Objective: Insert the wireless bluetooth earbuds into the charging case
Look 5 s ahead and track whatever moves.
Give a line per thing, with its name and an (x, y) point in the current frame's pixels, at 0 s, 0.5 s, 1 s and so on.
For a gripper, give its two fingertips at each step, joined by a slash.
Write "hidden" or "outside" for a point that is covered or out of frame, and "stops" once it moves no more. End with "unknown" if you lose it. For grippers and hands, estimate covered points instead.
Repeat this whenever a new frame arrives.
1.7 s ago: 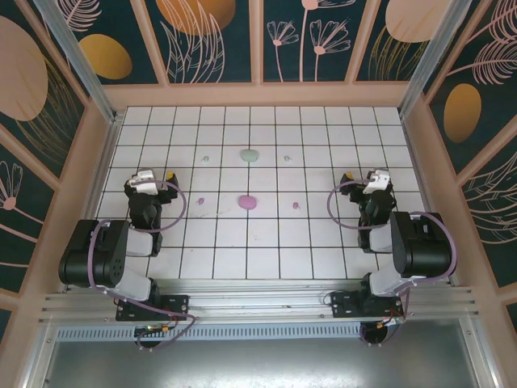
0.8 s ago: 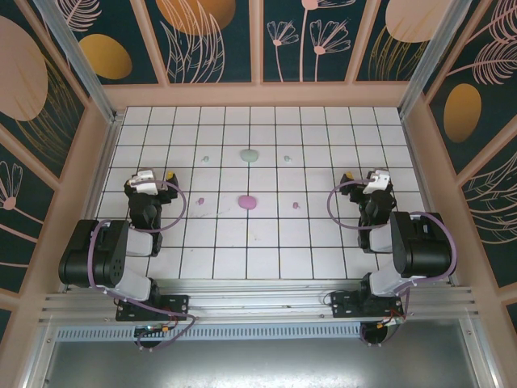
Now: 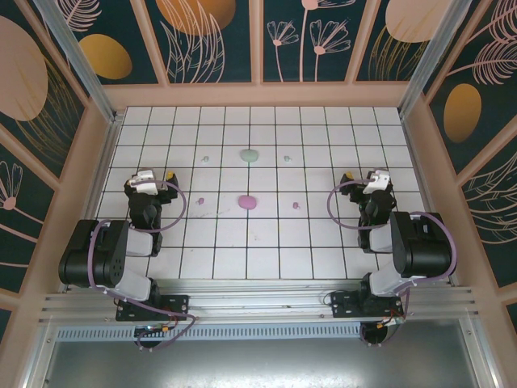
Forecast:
pink charging case: (247, 202) (247, 202) (247, 202) (247, 202) (247, 202) (247, 202) (246, 198) (244, 190) (245, 178) (245, 180) (243, 184)
robot's left gripper: (139, 177)/(167, 173) (132, 159)/(162, 154) (170, 187)/(189, 184) (192, 208)/(209, 205) (190, 210)/(208, 207) (191, 206)/(210, 205) (194, 190)/(213, 200) (205, 187)/(219, 207) (220, 172)/(229, 194) (230, 174)/(235, 196) (236, 177)/(238, 198)
robot's right gripper: (350, 173)/(378, 177) (347, 149)/(374, 154) (273, 185)/(293, 174) (251, 209)/(265, 195) (244, 213)/(256, 198) (249, 210)/(255, 202) (249, 208)/(254, 201) (248, 198)/(252, 191) (249, 184)/(252, 176) (250, 192)/(254, 184) (247, 192)/(250, 184)

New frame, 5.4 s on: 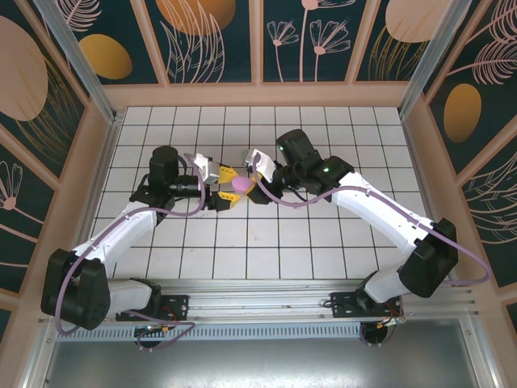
pink charging case: (242, 184) (242, 185) (242, 186) (243, 184) (238, 180) (237, 180) (236, 179) (236, 179) (235, 177) (234, 176) (234, 172)
robot's left gripper: (239, 179)/(240, 197) (240, 181)/(241, 195) (240, 183)/(240, 195) (240, 182)/(240, 192) (234, 180)/(236, 188) (234, 177)/(235, 185) (234, 178)/(235, 186) (233, 179)/(235, 187) (232, 181)/(234, 189) (231, 179)/(234, 187) (230, 175)/(233, 182)
robot's right gripper: (247, 194)/(250, 185) (247, 195)/(250, 186) (247, 196)/(250, 187) (246, 194)/(252, 179) (254, 191)/(263, 173) (245, 192)/(255, 173) (241, 190)/(250, 173) (238, 187)/(246, 170) (239, 171)/(249, 156) (241, 167)/(251, 152) (241, 168)/(252, 152)

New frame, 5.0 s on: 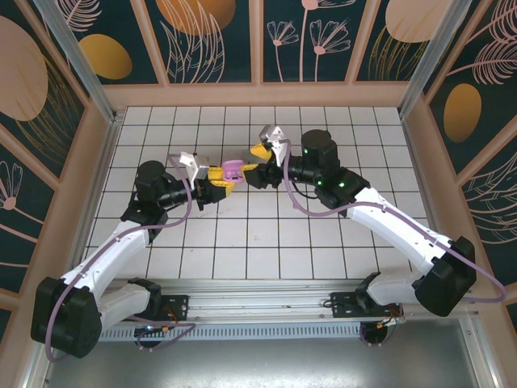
pink charging case: (233, 171) (233, 169) (232, 169) (232, 170) (232, 171) (232, 172) (232, 173) (233, 173) (234, 173) (237, 169) (244, 164)
robot's left gripper: (230, 175)/(233, 182) (228, 173)/(232, 179) (228, 172)/(232, 178) (228, 174)/(232, 180) (228, 176)/(232, 182) (228, 177)/(232, 184) (228, 178)/(232, 184) (228, 178)/(232, 184) (229, 179)/(233, 185) (233, 172)/(236, 178) (240, 167)/(243, 173)
robot's right gripper: (241, 168)/(252, 152) (255, 160)/(266, 149) (282, 177)/(295, 175) (288, 204)/(295, 203) (290, 204)/(297, 203) (291, 206)/(298, 205) (292, 206)/(299, 205) (294, 204)/(298, 203) (290, 185)/(293, 185) (277, 173)/(280, 172) (268, 172)/(270, 170)

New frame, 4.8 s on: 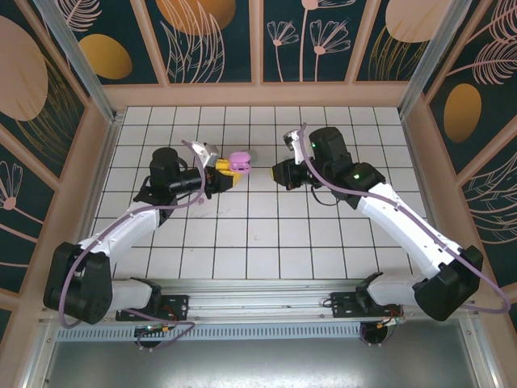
pink charging case: (240, 163) (250, 166) (251, 169) (252, 173) stops
robot's left gripper: (236, 167)/(239, 173) (245, 169)/(248, 175) (248, 175)/(250, 182) stops
robot's right gripper: (272, 171)/(275, 170) (265, 172)/(267, 171) (258, 178)/(260, 177) (258, 179)/(259, 177) (257, 179)/(259, 178) (256, 180)/(258, 178) (254, 182)/(259, 177) (254, 181)/(260, 176) (255, 179)/(261, 174) (257, 177)/(263, 172) (258, 175)/(264, 170)

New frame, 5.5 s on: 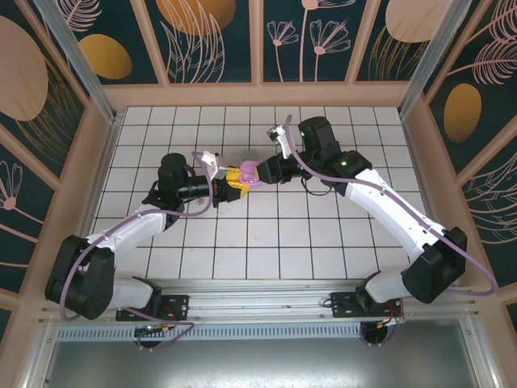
pink charging case: (250, 174) (252, 176) (248, 170) (244, 164) (233, 164) (221, 165) (213, 166) (209, 166) stops
pink earbud: (254, 180) (256, 180) (252, 175) (248, 169) (238, 169) (226, 170) (218, 171) (215, 171) stops
robot's left gripper: (247, 178)/(249, 186) (249, 178)/(250, 185) (249, 174)/(251, 181) (242, 169)/(245, 176) (222, 165)/(225, 171) (212, 169)/(216, 175) (208, 169)/(213, 176) (205, 170)/(209, 176) stops
robot's right gripper: (255, 171)/(262, 167) (257, 170)/(264, 165) (261, 166)/(268, 162) (293, 158)/(301, 159) (271, 173)/(278, 175) (238, 185)/(243, 188) (208, 189)/(212, 191) (199, 198)/(204, 199) (197, 197)/(203, 198) (193, 199)/(201, 199) (192, 200)/(200, 199)

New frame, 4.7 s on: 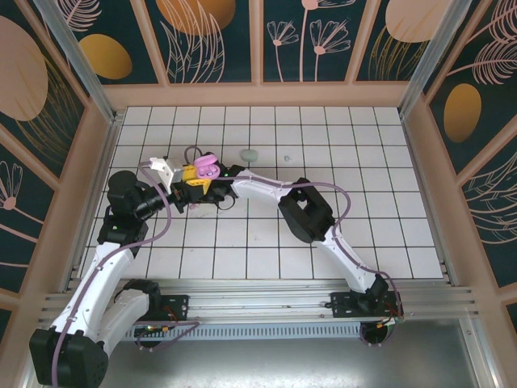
pink charging case: (207, 167) (206, 167) (205, 167) (203, 149) (202, 133) (202, 125) (202, 116) (202, 115) (206, 118) (225, 133) (244, 149)
pink earbud: (212, 171) (212, 170) (211, 170) (209, 154) (208, 138) (208, 130) (208, 121) (208, 120) (212, 123) (230, 138) (249, 153)
robot's left gripper: (202, 171)/(207, 178) (202, 172)/(207, 179) (201, 172)/(206, 179) (199, 155)/(204, 161) (198, 131)/(204, 136) (198, 122)/(204, 127) (199, 121)/(204, 126) (199, 121)/(204, 126) (199, 122)/(205, 127) (203, 126)/(208, 130) (235, 148)/(239, 154)
robot's right gripper: (192, 199)/(201, 199) (191, 201)/(199, 200) (197, 199)/(204, 198) (206, 203)/(212, 199) (197, 210)/(202, 204) (187, 203)/(193, 195) (189, 210)/(194, 200) (191, 209)/(195, 203) (200, 204)/(203, 200) (251, 199)/(255, 198) (301, 198)/(306, 198)

